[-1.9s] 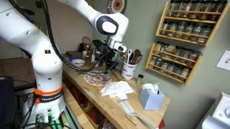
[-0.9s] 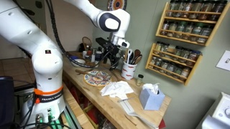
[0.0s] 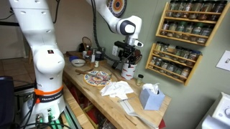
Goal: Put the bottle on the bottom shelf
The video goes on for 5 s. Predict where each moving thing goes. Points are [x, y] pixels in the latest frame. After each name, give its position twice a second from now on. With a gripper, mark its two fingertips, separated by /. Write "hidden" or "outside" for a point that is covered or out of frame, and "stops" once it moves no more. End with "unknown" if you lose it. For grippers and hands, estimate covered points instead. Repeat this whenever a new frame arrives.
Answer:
gripper: [129, 68]/[121, 63] [134, 71]/[126, 66] [141, 75]/[133, 71] [142, 77]/[134, 72] [142, 77]/[134, 72] [144, 80]/[136, 75] [143, 80]/[136, 75] [144, 80]/[137, 75] [143, 80]/[137, 75] [142, 80]/[138, 77] [143, 78]/[138, 75]

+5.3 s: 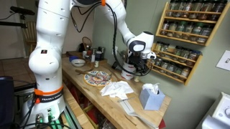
spice bottle with dark lid: [138, 76] [143, 68] [146, 59] [148, 56] [153, 54] [160, 51] [165, 49] [167, 49] [170, 48] [171, 49] [171, 50]
gripper: [141, 76]/[137, 73] [146, 66]/[141, 64] [151, 55]/[145, 54] [151, 52]/[145, 52] [156, 52]/[150, 51] [166, 46]/[158, 45] [170, 42]/[162, 40] [173, 43]/[166, 41] [175, 44]/[168, 42] [175, 45]/[168, 43] [175, 47]/[168, 45]

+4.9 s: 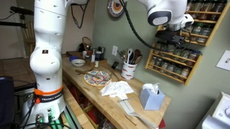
gripper: [175, 47]/[168, 45] [175, 48]/[168, 46] [179, 48]/[167, 45] [176, 51]/[164, 48] [172, 53]/[166, 51] [172, 52]/[172, 52] [174, 49]/[174, 49] [174, 49]/[174, 49] [177, 49]/[177, 49] [179, 47]/[178, 47] [179, 47]/[179, 47]

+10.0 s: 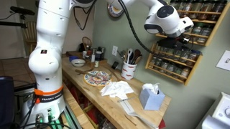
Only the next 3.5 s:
gripper: [182, 46]/[180, 45] [186, 47]/[177, 45] [185, 52]/[172, 49] [182, 59]/[169, 55] [170, 56]/[157, 52] [162, 43]/[150, 40] [158, 35]/[146, 33] [158, 35]/[146, 33]

